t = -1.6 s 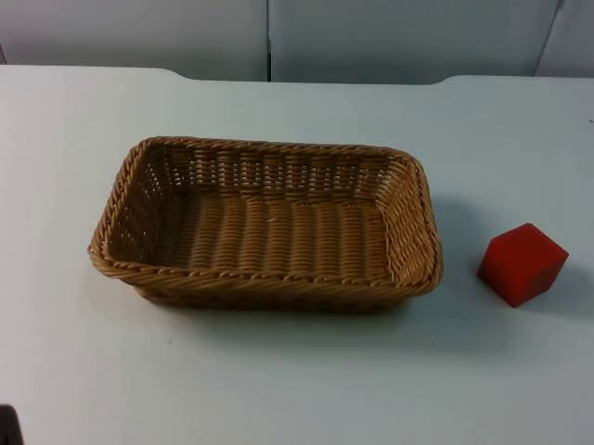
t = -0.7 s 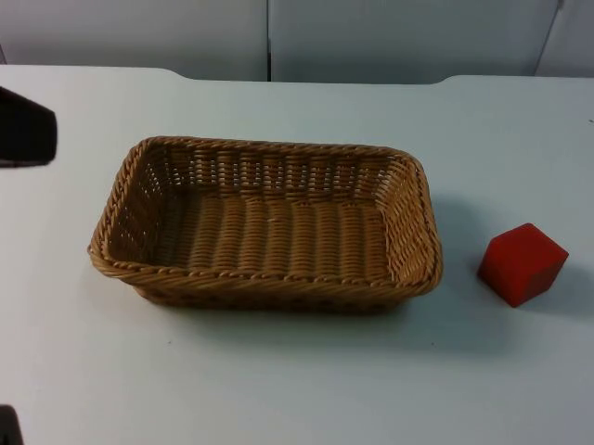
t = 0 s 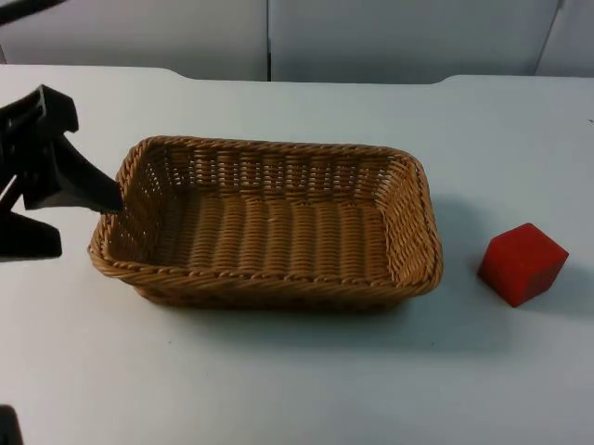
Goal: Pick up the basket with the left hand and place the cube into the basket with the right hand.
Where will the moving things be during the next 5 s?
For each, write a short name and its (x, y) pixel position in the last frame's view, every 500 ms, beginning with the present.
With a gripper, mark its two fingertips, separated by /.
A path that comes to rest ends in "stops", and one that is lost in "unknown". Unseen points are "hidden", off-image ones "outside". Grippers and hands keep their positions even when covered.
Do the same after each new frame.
brown wicker basket: (266, 222) (266, 222) (266, 222) (267, 222) (268, 222) (265, 214) (251, 173) (225, 141) (177, 138) (211, 135) (212, 147)
left gripper: (121, 199)/(60, 244) (119, 215)/(59, 259) (117, 230)/(58, 275) (119, 243)/(62, 287) (136, 249)/(81, 290) (139, 256)/(91, 295) (122, 223)/(94, 251) (96, 199)/(85, 220) (51, 208)/(50, 236) (80, 212)/(85, 243) (80, 224)/(79, 253)

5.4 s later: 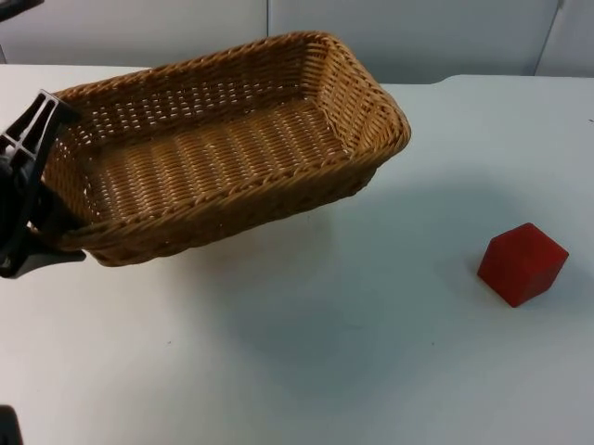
red cube: (523, 264) (523, 264) (523, 264) (523, 264) (523, 264) (523, 264) (523, 264) (523, 264) (523, 264) (523, 264) (526, 161)
right gripper: outside outside outside outside outside outside (553, 225)/(592, 199) (532, 248)/(583, 223) (512, 270)/(573, 246) (491, 292)/(562, 270) (503, 186)/(563, 166)

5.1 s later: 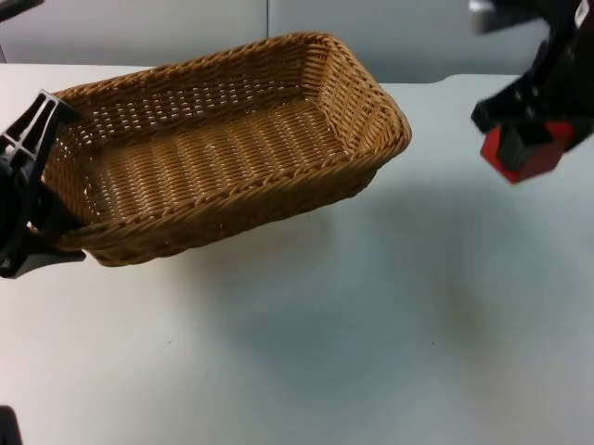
brown wicker basket: (221, 150) (221, 150) (221, 150) (221, 150) (222, 155) (221, 163) (220, 162) (220, 162) (220, 162) (220, 162) (226, 165)
red cube: (526, 141) (440, 25) (358, 28) (277, 31) (283, 82) (260, 132) (249, 138) (247, 139) (247, 139) (247, 139) (256, 145)
right gripper: (506, 165)/(563, 146) (420, 44)/(477, 39) (341, 48)/(395, 38) (261, 51)/(313, 37) (267, 78)/(321, 59) outside outside outside outside outside outside

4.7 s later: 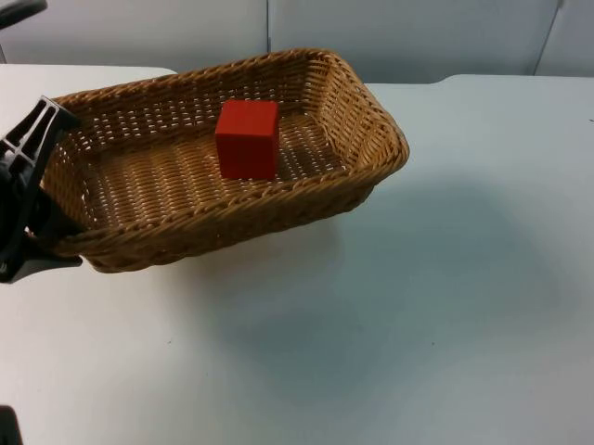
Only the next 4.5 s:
brown wicker basket: (220, 162) (230, 167) (267, 205) (312, 259) (309, 263) stops
red cube: (247, 139) (262, 148) (304, 191) (356, 251) (359, 256) stops
left gripper: (83, 231)/(82, 261) (92, 233)/(84, 261) (128, 243)/(105, 278) (171, 224)/(128, 276) (142, 57)/(129, 77) outside outside outside outside outside

